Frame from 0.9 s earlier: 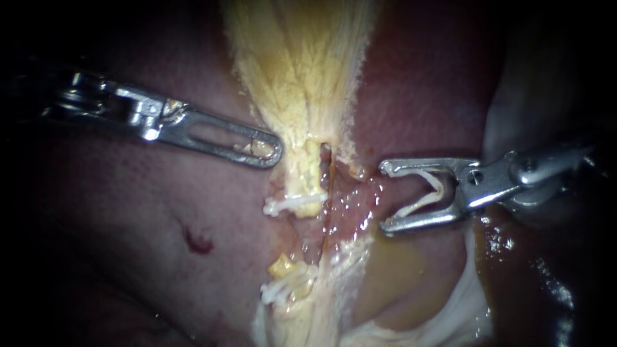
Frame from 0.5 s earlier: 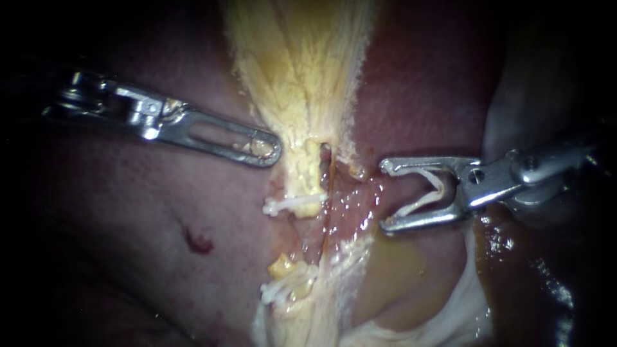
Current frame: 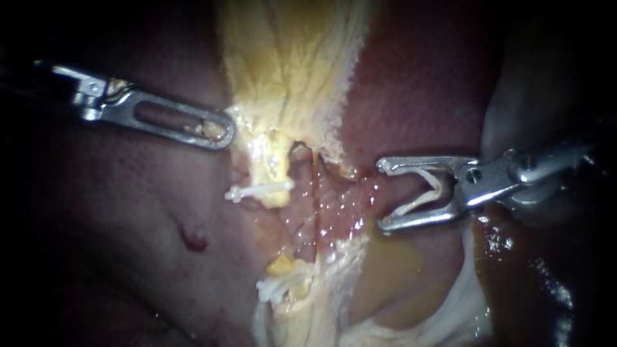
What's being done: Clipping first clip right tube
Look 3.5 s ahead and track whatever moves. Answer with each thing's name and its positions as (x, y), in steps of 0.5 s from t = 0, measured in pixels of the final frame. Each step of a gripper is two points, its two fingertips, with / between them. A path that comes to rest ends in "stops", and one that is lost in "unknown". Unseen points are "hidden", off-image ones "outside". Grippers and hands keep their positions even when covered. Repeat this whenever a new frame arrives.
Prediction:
white surgical clip: (415, 194) (398, 203) (371, 217) (345, 230) (318, 243) (319, 247) (319, 251) (320, 254)
right gripper: (378, 165)/(379, 227) (363, 176)/(364, 239) (338, 193)/(339, 251) (312, 209)/(313, 263) (286, 226)/(287, 276) (286, 236)/(287, 274) (285, 245)/(287, 272) (284, 255)/(287, 270)

